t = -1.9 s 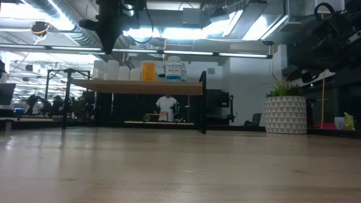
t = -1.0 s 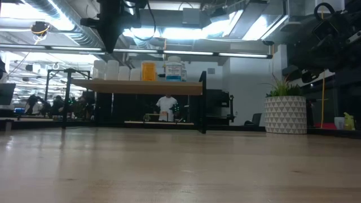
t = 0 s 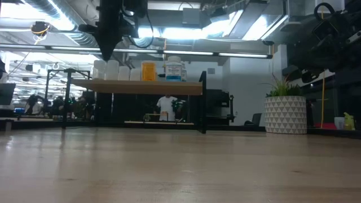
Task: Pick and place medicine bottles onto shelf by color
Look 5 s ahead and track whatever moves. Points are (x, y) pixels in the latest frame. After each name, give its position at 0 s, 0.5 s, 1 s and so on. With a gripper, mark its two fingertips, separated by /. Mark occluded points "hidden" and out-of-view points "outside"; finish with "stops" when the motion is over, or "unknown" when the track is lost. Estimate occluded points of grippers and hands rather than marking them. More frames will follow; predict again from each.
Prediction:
tall white bottle: (112, 71) (115, 71) (118, 71) stops
robot's left gripper: (107, 61)/(107, 61) (116, 65)/(116, 65) (114, 65)/(114, 65) (120, 72)/(120, 72) (123, 65)/(123, 65) (143, 65)/(143, 65) (139, 67)/(139, 67) (140, 68)/(140, 68) (139, 68)/(139, 68) (139, 70)/(139, 70) (131, 69)/(131, 69)

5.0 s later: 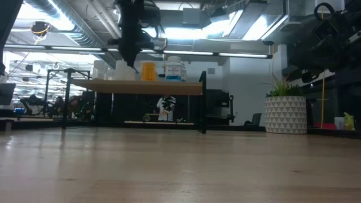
robot's left gripper: (131, 69)/(131, 69) (129, 60)/(129, 60) (124, 13)/(124, 13) outside (104, 8)/(104, 8) (94, 29)/(94, 29) (92, 55)/(92, 55) stops
robot's right gripper: (292, 59)/(291, 59) (292, 59)/(291, 59) (292, 59)/(291, 60) (292, 59)/(291, 59) (292, 59)/(291, 59) (292, 59)/(291, 60) (289, 53)/(289, 53) outside outside outside (161, 35)/(161, 36)

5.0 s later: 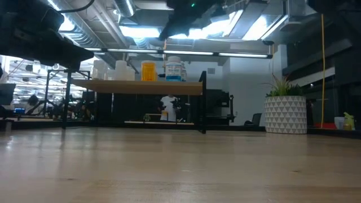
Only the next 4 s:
robot's right gripper: (161, 35)/(161, 36) (158, 54)/(158, 54) (164, 59)/(164, 59) (160, 39)/(160, 39) (191, 1)/(191, 2) (217, 33)/(216, 34) (286, 50)/(285, 51) (311, 46)/(310, 46) (313, 47)/(312, 47)

